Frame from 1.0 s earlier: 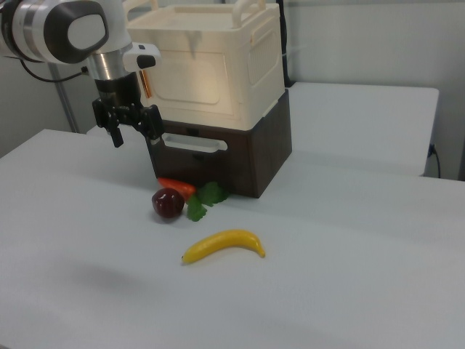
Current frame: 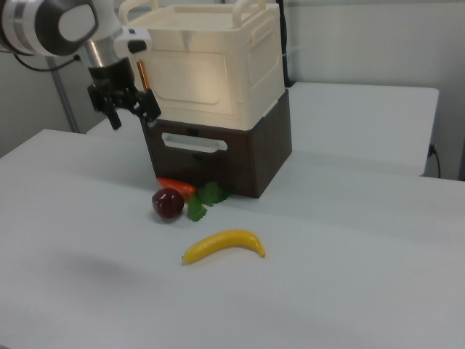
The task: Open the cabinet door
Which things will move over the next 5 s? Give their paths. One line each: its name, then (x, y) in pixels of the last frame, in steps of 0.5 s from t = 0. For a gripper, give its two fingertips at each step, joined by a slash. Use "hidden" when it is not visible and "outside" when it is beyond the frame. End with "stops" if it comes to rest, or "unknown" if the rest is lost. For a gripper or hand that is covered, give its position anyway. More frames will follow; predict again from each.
gripper: (152, 135)/(120, 129) (150, 107)/(121, 104) (161, 85)/(132, 83) (158, 76)/(131, 75) (154, 78)/(136, 79) (151, 77)/(140, 78) (145, 77)/(141, 77) (141, 80)/(137, 80) (138, 86)/(131, 86) (133, 94)/(110, 94) (128, 68)/(101, 68)

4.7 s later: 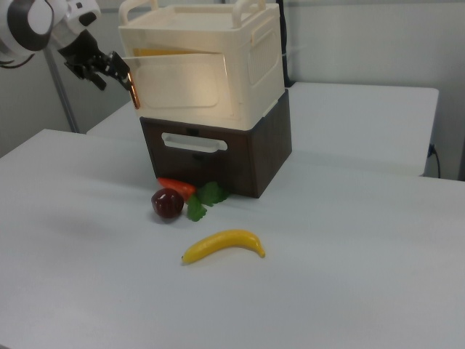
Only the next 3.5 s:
cream cabinet door with copper handle: (179, 86) (178, 86) (178, 87) (177, 88) (174, 94) (177, 99) (180, 104) (188, 108)
gripper: (130, 88)/(106, 88) (128, 54)/(99, 54) (132, 46)/(103, 45) (133, 53)/(104, 53) (130, 66)/(102, 67) (127, 89)/(99, 92) (126, 114)/(95, 114) (145, 136)/(114, 133)

